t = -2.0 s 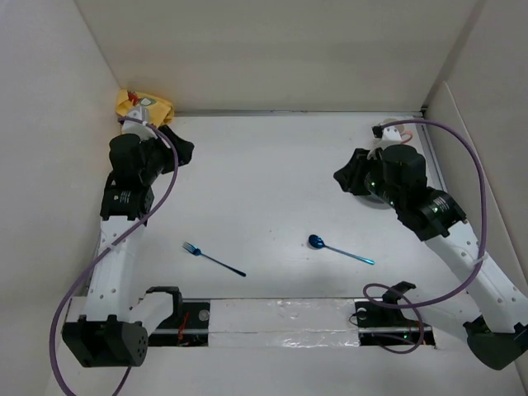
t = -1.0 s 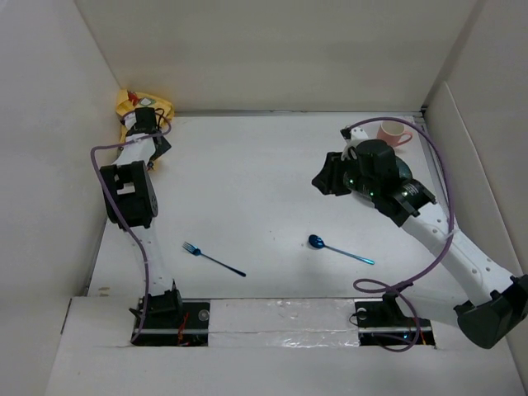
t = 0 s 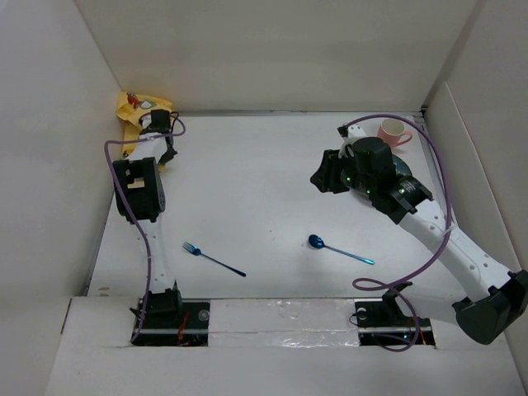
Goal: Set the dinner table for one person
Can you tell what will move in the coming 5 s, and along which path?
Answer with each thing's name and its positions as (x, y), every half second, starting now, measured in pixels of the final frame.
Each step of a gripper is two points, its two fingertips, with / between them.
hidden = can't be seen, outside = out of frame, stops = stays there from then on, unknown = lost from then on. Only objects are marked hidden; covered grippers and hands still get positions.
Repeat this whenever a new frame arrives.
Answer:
yellow car-print placemat: (146, 130) (181, 144) (220, 152) (231, 154) (231, 154) (229, 154) (222, 156) (208, 163) (208, 175) (208, 184) (216, 189)
robot's left gripper: (164, 163)/(166, 162) (260, 162)/(273, 159) (194, 140)/(200, 135) (176, 166)/(187, 155) (171, 157)/(179, 149) (175, 147)/(176, 146) (173, 131)/(174, 129) (167, 114)/(168, 112) (166, 150)/(167, 148) (172, 149)/(173, 148) (167, 156)/(169, 154)
robot's right gripper: (310, 178)/(320, 176) (313, 175)/(324, 174) (300, 188)/(300, 188) (270, 205)/(280, 203) (263, 207)/(274, 204) (258, 195)/(268, 192) (280, 188)/(280, 188) (285, 170)/(300, 170) (272, 172)/(287, 175) (269, 167)/(278, 169) (281, 174)/(281, 174)

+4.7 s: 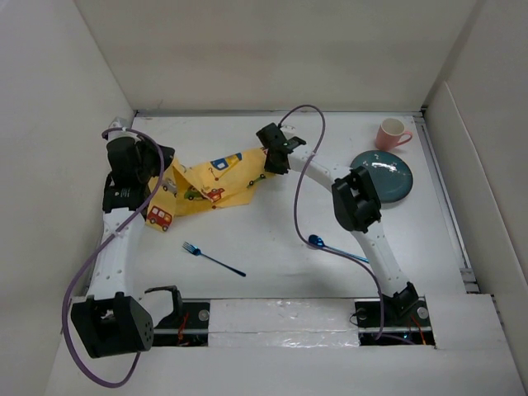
yellow car-print placemat: (208, 185) (221, 192) (227, 195) (227, 195) (229, 190) (248, 162) (258, 142) (257, 112) (263, 152) (266, 178) (270, 185)
robot's left gripper: (171, 150)/(172, 148) (167, 157)/(169, 156) (175, 170)/(177, 169) (176, 170)/(178, 168) (174, 168)/(176, 166) (140, 93)/(142, 92) (165, 111)/(167, 109) (158, 79)/(160, 77) (189, 186)/(190, 185) (187, 211)/(189, 209) (186, 217)/(189, 214)
robot's right gripper: (274, 170)/(276, 171) (293, 183)/(293, 183) (302, 189)/(316, 192) (298, 190)/(304, 191) (304, 188)/(304, 188) (368, 115)/(368, 115) (356, 99)/(356, 99) (353, 72)/(353, 72) (340, 183)/(340, 183) (351, 204)/(351, 204) (355, 216)/(355, 216)

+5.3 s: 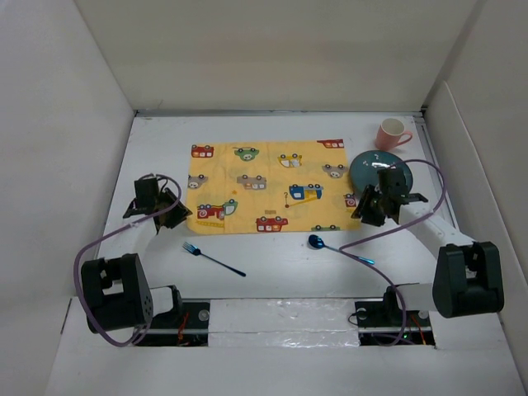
dark teal plate: (380, 176) (380, 176) (380, 176) (380, 176) (382, 175) (304, 172) (266, 180) (267, 186) stops
robot's left gripper: (184, 216)/(190, 212) (175, 153)/(183, 148) (191, 156)/(201, 152) (190, 163)/(200, 159) (189, 163)/(198, 159) (192, 163)/(197, 160) (192, 161)/(194, 160) (190, 162)/(195, 160) (189, 162)/(193, 160) (192, 163)/(195, 162) (194, 168)/(200, 166)
robot's right gripper: (352, 215)/(360, 220) (362, 177)/(385, 191) (389, 176)/(403, 197) (391, 189)/(395, 199) (400, 190)/(400, 190) (330, 178)/(330, 178) (291, 181)/(291, 181) (287, 186)/(296, 192) (314, 182)/(318, 183) (360, 195)/(360, 195) (394, 118)/(405, 126)

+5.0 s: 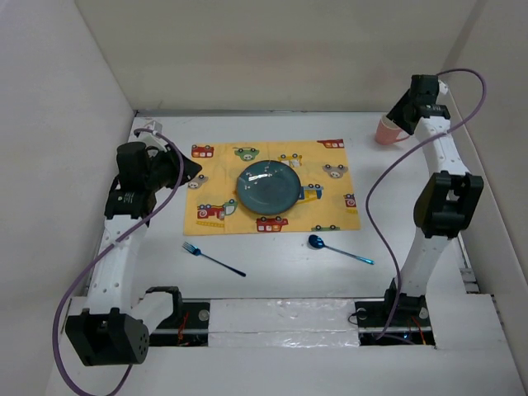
pink mug: (392, 129) (392, 129) (390, 128) (384, 127) (341, 124) (332, 141) (333, 147) stops
blue metal fork: (213, 259) (213, 259) (213, 259) (213, 259) (213, 259) (213, 259) (213, 259) (213, 259) (213, 258) (214, 256) (221, 246)
robot's left gripper: (194, 168)/(200, 166) (196, 170)/(202, 168) (197, 171)/(203, 168) (197, 170)/(203, 168) (196, 171)/(202, 169) (196, 174)/(202, 172) (195, 174)/(201, 172) (193, 164)/(195, 163) (184, 137)/(188, 135) stops
robot's right gripper: (394, 118)/(405, 126) (401, 122)/(413, 131) (395, 128)/(403, 136) (398, 129)/(398, 129) (352, 122)/(352, 122) (347, 136)/(347, 136) (343, 140)/(350, 142) (320, 157)/(320, 157) (235, 264)/(243, 255) (210, 270)/(218, 259) (208, 257)/(216, 248)

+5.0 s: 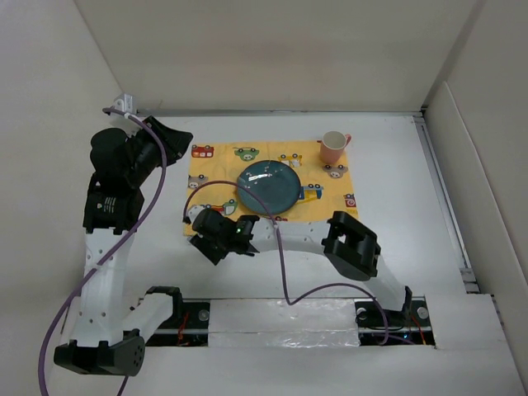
blue metal fork: (221, 246) (208, 276) (206, 285) (206, 284) (208, 275) (214, 268) (208, 200) (215, 192) (218, 191) stops
robot's left gripper: (185, 135)/(191, 133) (179, 137)/(187, 134) (179, 137)/(187, 134) (176, 126)/(185, 122) (172, 128)/(182, 123) (160, 143)/(172, 137) (180, 163)/(182, 162) (186, 171)/(188, 170) (186, 172)/(190, 170) (188, 172)/(192, 170) (201, 171)/(203, 170)
robot's right gripper: (209, 255)/(217, 246) (215, 248)/(223, 239) (216, 266)/(224, 253) (204, 295)/(209, 279) (206, 275)/(207, 274) (211, 263)/(211, 263) (208, 185)/(208, 185) (216, 186)/(216, 186) (217, 185)/(219, 186) (211, 186)/(219, 186) (310, 223)/(310, 223)

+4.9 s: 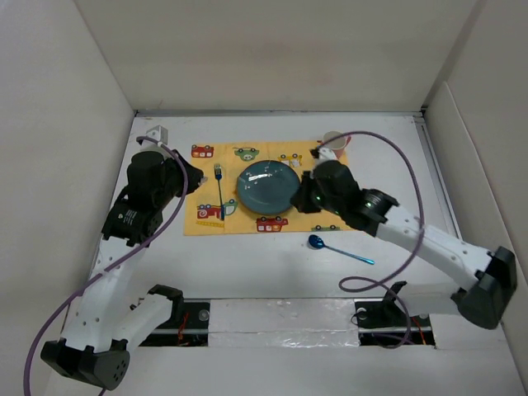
blue metal spoon: (339, 250) (339, 250) (339, 250) (338, 249) (338, 248) (338, 248) (338, 251) (318, 277) (312, 275) (312, 213) (314, 188)
robot's right gripper: (289, 201)/(289, 201) (331, 256)/(349, 258) (328, 253)/(346, 251) (309, 266)/(313, 265) (325, 236)/(339, 236) (322, 244)/(338, 245) (322, 251)/(338, 250) (313, 268)/(314, 267) (308, 272)/(308, 272) (313, 197)/(313, 197) (315, 179)/(315, 179)

